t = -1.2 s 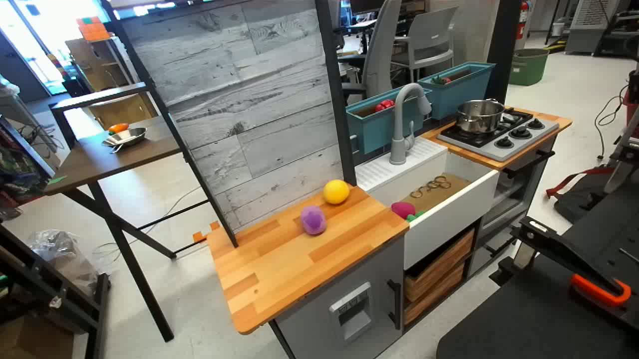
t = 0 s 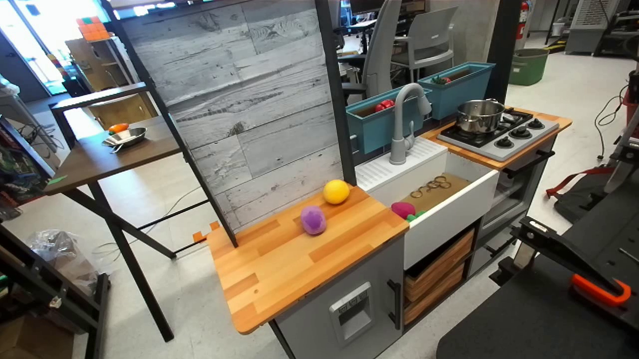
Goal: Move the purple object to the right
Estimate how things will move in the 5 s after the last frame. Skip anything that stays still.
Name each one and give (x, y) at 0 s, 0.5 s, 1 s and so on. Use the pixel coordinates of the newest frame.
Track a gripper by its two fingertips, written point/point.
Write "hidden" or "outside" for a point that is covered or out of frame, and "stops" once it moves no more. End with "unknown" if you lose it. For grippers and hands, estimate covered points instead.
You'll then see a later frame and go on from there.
gripper: outside outside (470, 36)/(407, 46) (389, 112)/(336, 127) (380, 147)/(338, 165) (350, 185)/(308, 206) (350, 199)/(314, 221) (340, 196)/(306, 216) (337, 205)/(305, 225) (322, 216)/(303, 228) (311, 213)/(302, 219)

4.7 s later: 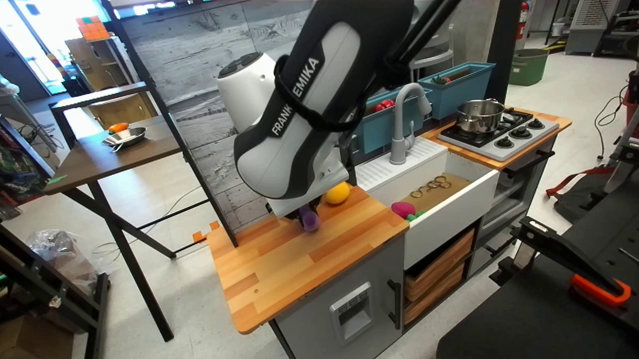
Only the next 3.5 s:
purple plush ball: (310, 218) (315, 215) (359, 207) (390, 205) (382, 211) (374, 219) (362, 220) (350, 220)
gripper: (316, 216)/(304, 223) (318, 215)/(310, 220) (372, 202)/(363, 207) (396, 207)/(387, 213) (390, 213)/(381, 218) (378, 217)/(369, 223) (376, 212)/(349, 229) (344, 203)/(303, 222)

